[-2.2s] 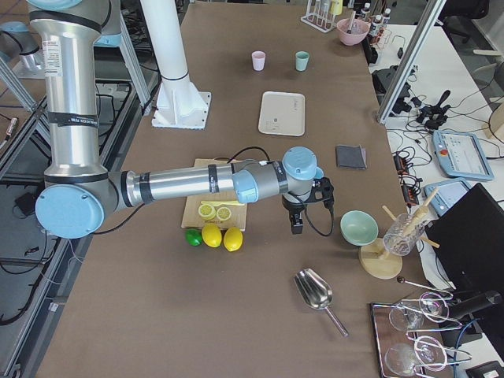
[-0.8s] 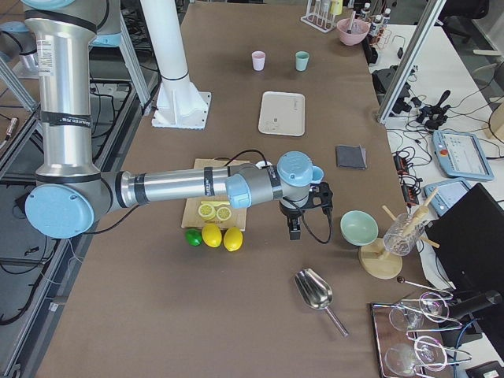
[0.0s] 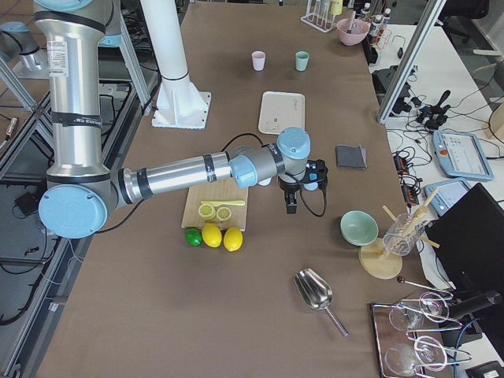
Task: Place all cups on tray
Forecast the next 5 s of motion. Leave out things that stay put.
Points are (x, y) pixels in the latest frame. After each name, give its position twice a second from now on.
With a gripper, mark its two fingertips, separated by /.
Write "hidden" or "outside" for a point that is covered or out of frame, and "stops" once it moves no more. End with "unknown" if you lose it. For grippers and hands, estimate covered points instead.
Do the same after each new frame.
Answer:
cream cup: (264, 173) (264, 173) (264, 173) (266, 164) (269, 151) (272, 139) (272, 128) (271, 118) stops
pink cup: (258, 61) (258, 61) (258, 61) (258, 61) (258, 61) (258, 61) (258, 61) (258, 61) (264, 66) (269, 72) (273, 79)
right gripper: (291, 213)/(291, 209) (286, 200)/(286, 196) (280, 187)/(280, 183) (278, 173)/(278, 169) (277, 159)/(277, 156) (276, 146)/(275, 142) (274, 134)/(274, 131) (272, 125)/(272, 121) (278, 128)/(278, 125) (283, 131)/(283, 128) (291, 143)/(291, 139)
left gripper: outside outside (272, 37)/(272, 35) (270, 41)/(270, 39) (267, 46)/(267, 44) (265, 52)/(265, 49) (261, 55)/(261, 53) (258, 57)/(258, 55) (263, 63)/(263, 61) (269, 69)/(269, 66) (273, 74)/(273, 72)

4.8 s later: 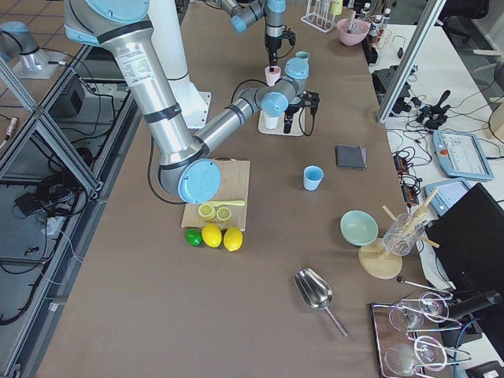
blue cup: (313, 178) (313, 178) (313, 178) (312, 173) (306, 146) (300, 120) (296, 116) stops
pink cup: (272, 76) (274, 83) (276, 90) (278, 95) hidden hidden (278, 95) stops
green cup: (302, 61) (302, 61) (302, 61) (302, 61) (302, 61) (302, 61) (302, 61) hidden hidden hidden (303, 72)
right gripper: (287, 133)/(287, 130) (297, 154)/(297, 150) (307, 175)/(307, 171) (314, 185)/(314, 182) (307, 155)/(306, 152) (300, 125)/(299, 122) (295, 120)/(295, 117) (291, 117)/(291, 113) (296, 121)/(296, 117) (302, 125)/(302, 121) (306, 133)/(306, 129)
left gripper: (272, 72)/(272, 69) (275, 77)/(275, 74) (278, 82)/(278, 79) (283, 82)/(283, 80) (292, 64)/(292, 62) (302, 47)/(302, 44) (303, 49)/(303, 47) (303, 54)/(303, 52) (304, 58)/(304, 55) (304, 61)/(304, 59) (304, 67)/(304, 65)

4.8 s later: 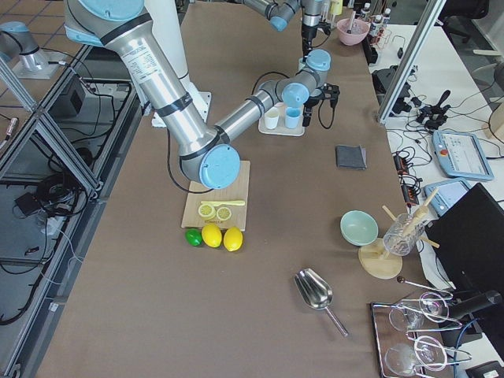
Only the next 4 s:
green cup: (305, 66) (300, 79) (295, 93) stops
right gripper: (306, 127)/(306, 124) (308, 139)/(308, 136) (310, 152)/(310, 149) (312, 174)/(312, 170) (315, 199)/(315, 195) (313, 218)/(313, 214) (309, 232)/(309, 228) (304, 246)/(304, 242) (302, 254)/(302, 250)
left gripper: (305, 63)/(305, 61) (303, 72)/(303, 70) (301, 81)/(301, 79) (300, 60)/(300, 58) (300, 29)/(300, 26) outside outside outside outside

